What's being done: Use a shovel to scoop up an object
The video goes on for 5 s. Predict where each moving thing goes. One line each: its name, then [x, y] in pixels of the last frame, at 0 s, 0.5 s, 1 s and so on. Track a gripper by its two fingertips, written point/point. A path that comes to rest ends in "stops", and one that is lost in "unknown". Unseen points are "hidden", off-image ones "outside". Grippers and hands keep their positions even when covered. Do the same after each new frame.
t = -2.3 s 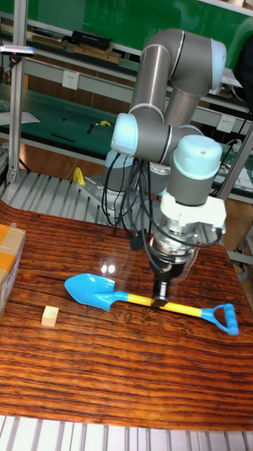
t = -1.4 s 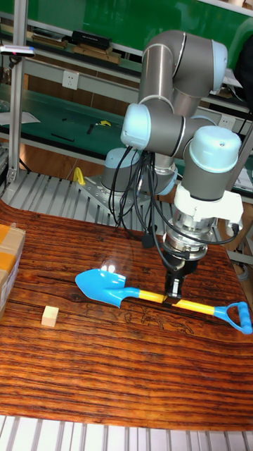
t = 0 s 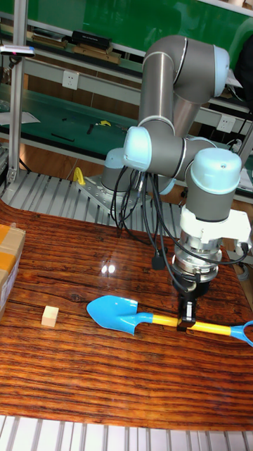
blue and yellow toy shovel: [177, 322] [171, 325] [165, 328] [162, 328] [159, 327] [155, 326] [150, 324] [146, 322] [141, 321] stops
small wooden cube: [50, 316] [50, 316] [50, 316] [50, 316] [50, 316] [50, 316] [47, 316] [44, 316] [42, 316] stops
black two-finger gripper: [181, 330]/[182, 322] [176, 333]/[176, 325] [170, 336]/[170, 328] [167, 335]/[167, 327] [163, 334]/[163, 326] [159, 333]/[160, 325] [155, 331]/[155, 324] [150, 330]/[150, 322] [145, 328]/[145, 320] [144, 328]/[144, 320] [143, 328]/[143, 321]

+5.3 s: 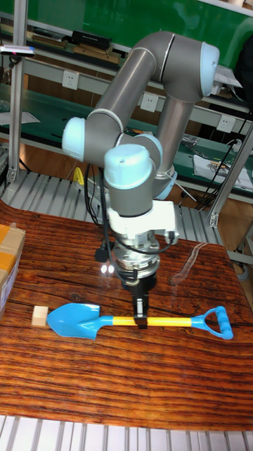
blue and yellow toy shovel: [139, 321] [131, 321] [123, 321] [123, 321] [123, 322] [125, 321] [127, 319] [127, 316] [124, 315] [120, 313] [116, 312]
small wooden cube: [40, 316] [31, 316] [23, 315] [21, 315] [21, 315] [21, 315] [21, 315] [20, 315] [19, 315] [19, 315] [16, 315]
black two-finger gripper: [142, 328]/[142, 321] [135, 328]/[135, 320] [127, 328]/[127, 320] [127, 328]/[127, 321] [127, 329]/[128, 322] [129, 328]/[129, 321] [131, 326]/[131, 318] [131, 324]/[130, 316] [128, 322]/[127, 314] [124, 320]/[124, 313] [120, 319]/[120, 312]

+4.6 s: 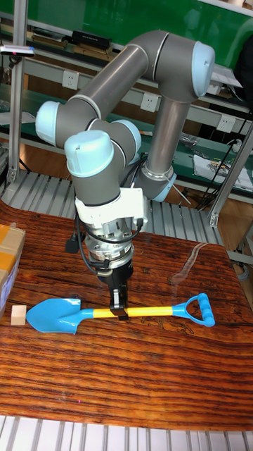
blue and yellow toy shovel: [119, 313] [115, 312] [111, 311] [111, 312] [110, 313] [110, 314] stops
small wooden cube: [19, 315] [15, 316] [11, 316] stops
black two-finger gripper: [124, 320]/[123, 312] [119, 319]/[118, 311] [115, 318]/[115, 311] [115, 319]/[114, 312] [114, 320]/[114, 313] [114, 321]/[114, 314] [114, 321]/[114, 314] stops

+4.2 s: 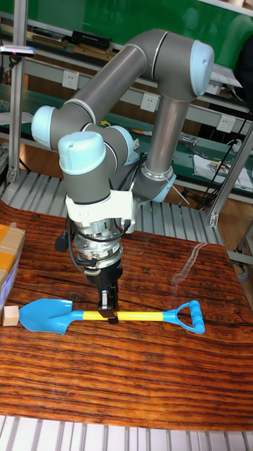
blue and yellow toy shovel: [110, 316] [110, 316] [110, 316] [109, 315] [108, 315] [106, 315] stops
black two-finger gripper: [113, 323]/[113, 315] [113, 323]/[113, 315] [113, 323]/[113, 315] [112, 323]/[113, 315] [111, 322]/[111, 315] [109, 322]/[110, 315] [108, 322]/[109, 315] stops

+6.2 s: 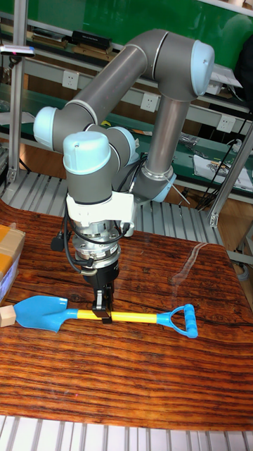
blue and yellow toy shovel: [104, 315] [104, 316] [102, 319] [94, 330] [91, 335] stops
black two-finger gripper: [107, 323]/[108, 315] [107, 324]/[107, 316] [105, 325]/[106, 318] [100, 328]/[100, 324] [94, 330]/[94, 326] [84, 330]/[85, 327] [75, 330]/[76, 327] [71, 329]/[72, 326] [67, 328]/[68, 325] [64, 327]/[65, 324] [70, 322]/[71, 319]

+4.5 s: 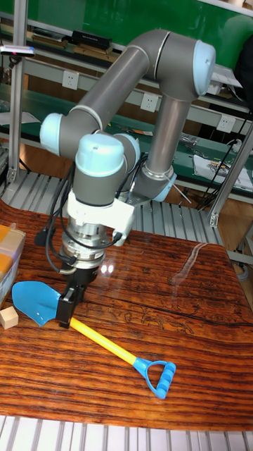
black two-finger gripper: [64, 327]/[65, 324] [70, 322]/[71, 319] [76, 316]/[76, 314] [81, 311]/[82, 308] [89, 313]/[90, 310] [96, 315]/[97, 312] [102, 316]/[103, 313] [102, 323]/[103, 320] [102, 329]/[103, 327] [100, 333]/[101, 331] [99, 334]/[100, 331]

